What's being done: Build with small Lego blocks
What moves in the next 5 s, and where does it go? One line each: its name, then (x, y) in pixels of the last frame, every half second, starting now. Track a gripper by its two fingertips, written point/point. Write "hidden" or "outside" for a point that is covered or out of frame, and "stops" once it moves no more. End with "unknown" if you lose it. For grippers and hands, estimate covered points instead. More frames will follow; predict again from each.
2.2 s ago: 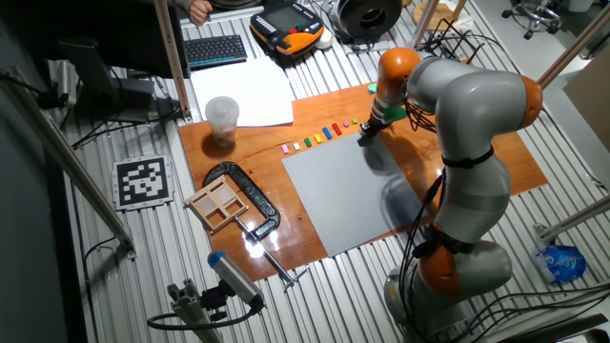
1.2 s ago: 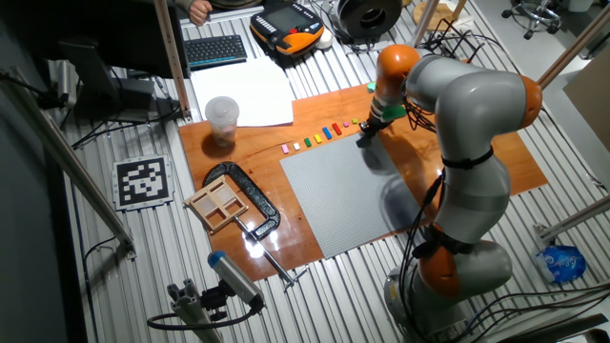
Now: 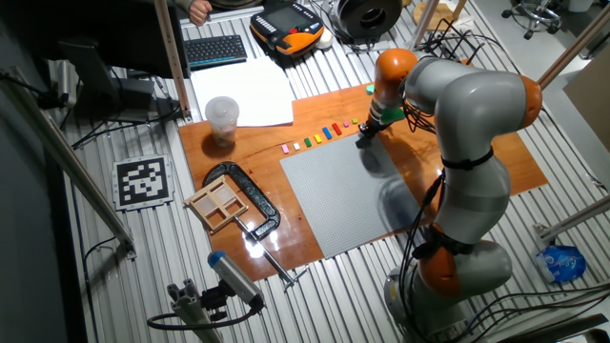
gripper: (369, 136)/(371, 136) (369, 137)/(371, 136) (366, 137)/(373, 136) (367, 137)/(374, 136) (367, 136)/(374, 135) (365, 135)/(372, 134) (367, 134)/(369, 134) (369, 134)/(371, 133) (369, 135)/(372, 134) (365, 131)/(368, 130) (356, 130)/(364, 128)

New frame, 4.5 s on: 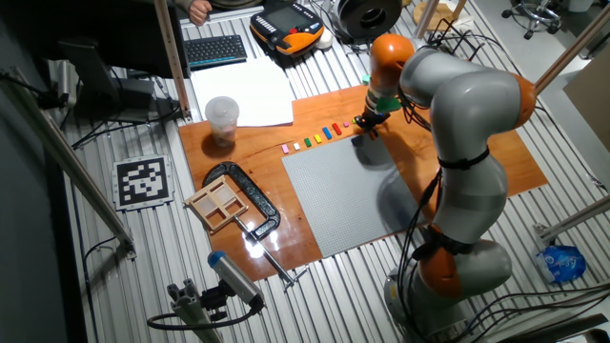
small lime Lego brick: (355, 121) hidden hidden (355, 121) (355, 121) (355, 121) (356, 122) (356, 122) (362, 127) (365, 131) (366, 135)
gripper: (365, 131)/(368, 130) (356, 130)/(364, 128) (354, 127)/(361, 126) (353, 125)/(360, 124) (351, 125)/(358, 123) (351, 125)/(358, 123) (353, 124)/(357, 123) (356, 125)/(360, 124) (360, 129)/(364, 128) (363, 134)/(367, 133) (365, 137)/(368, 136)

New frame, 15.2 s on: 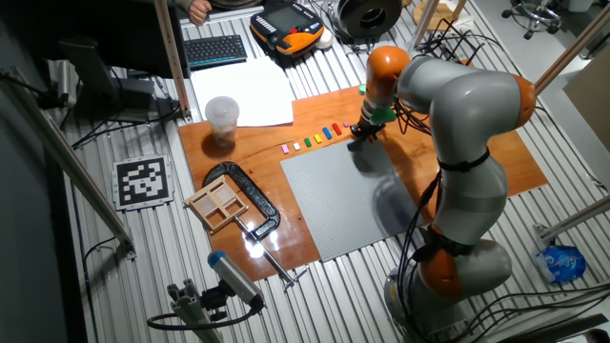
gripper: (362, 141)/(362, 141) (361, 137)/(363, 137) (360, 137)/(362, 137) (359, 137)/(361, 136) (360, 137)/(362, 136) (360, 137)/(362, 136) (357, 134)/(359, 134) (349, 134)/(355, 133) stops

